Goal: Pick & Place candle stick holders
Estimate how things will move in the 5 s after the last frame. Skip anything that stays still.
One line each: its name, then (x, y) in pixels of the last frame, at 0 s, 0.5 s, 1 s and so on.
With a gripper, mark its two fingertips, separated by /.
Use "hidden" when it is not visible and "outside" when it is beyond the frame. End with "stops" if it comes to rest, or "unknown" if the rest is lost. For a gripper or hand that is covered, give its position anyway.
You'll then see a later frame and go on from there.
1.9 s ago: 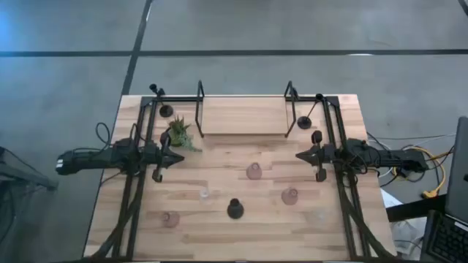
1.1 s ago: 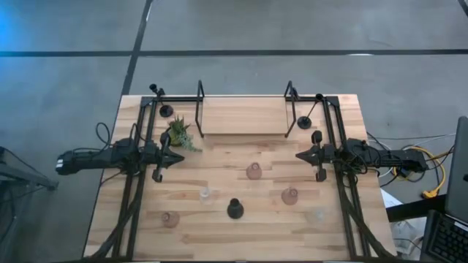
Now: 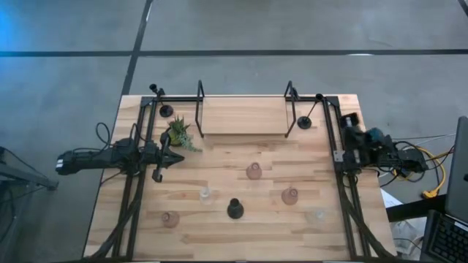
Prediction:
robot's right gripper: (346, 128)/(346, 128) (374, 140)/(374, 140) (320, 151)/(320, 151) (306, 122)/(306, 122) (307, 126)/(307, 125) (313, 121)/(314, 120) (308, 121)/(315, 118) (304, 117)/(312, 114) (306, 110)/(315, 107) (307, 107)/(315, 104) (313, 115)/(320, 112)

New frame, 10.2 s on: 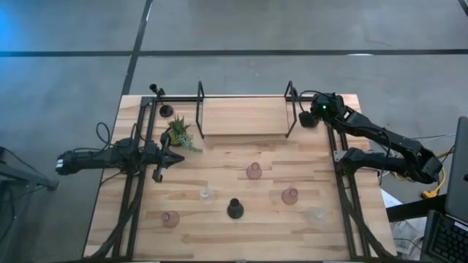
tall black candlestick holder: (316, 110) (313, 86) (290, 72) (268, 80) (252, 90) (249, 92) stops
robot's right gripper: (311, 104)/(311, 104) (319, 72)/(319, 72) (285, 65)/(285, 65) (263, 76)/(263, 76) (247, 83)/(247, 83) (243, 84)/(243, 84) (242, 84)/(242, 84) (243, 85)/(243, 85) (243, 89)/(247, 84) (257, 103)/(260, 96) (259, 149)/(259, 143)

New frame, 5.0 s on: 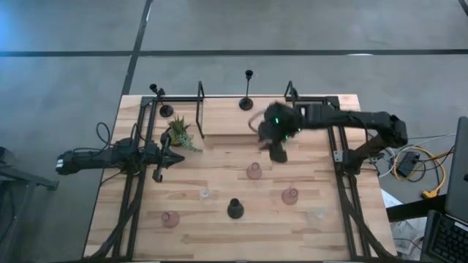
short black candlestick holder: (235, 209) (235, 209) (235, 209) (235, 209) (239, 212) (241, 213) (250, 193) (263, 164) (268, 131) (273, 107) (273, 97)
robot's right gripper: (259, 149)/(259, 143) (250, 186)/(248, 179) (244, 200)/(242, 194) (232, 211)/(230, 204) (232, 212)/(232, 212) (236, 211)/(236, 211) (249, 192)/(249, 192) (264, 162)/(264, 162) (266, 127)/(266, 126) (271, 100)/(272, 100) (272, 86)/(272, 85)

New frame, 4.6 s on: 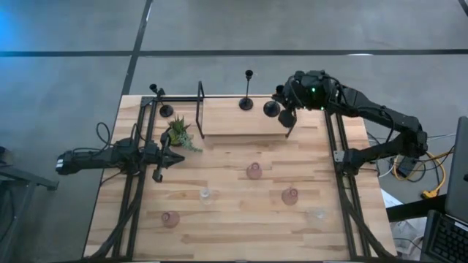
short black candlestick holder: (274, 102) (272, 96) (271, 89) (269, 90) (268, 91) (266, 91) (265, 94) stops
robot's right gripper: (273, 96)/(273, 96) (271, 86)/(271, 85) (265, 83)/(265, 83) (263, 84)/(263, 84) (265, 86)/(265, 86) (265, 84)/(265, 84) (263, 86)/(263, 86) (262, 87)/(262, 87) stops

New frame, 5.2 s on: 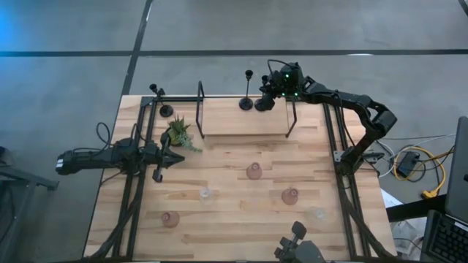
robot's right gripper: (259, 88)/(259, 88) (259, 87)/(259, 87) (259, 89)/(260, 87) (261, 93)/(266, 87) (275, 98)/(280, 91) (293, 104)/(296, 99) (301, 121)/(303, 118) (306, 118)/(307, 117) stops

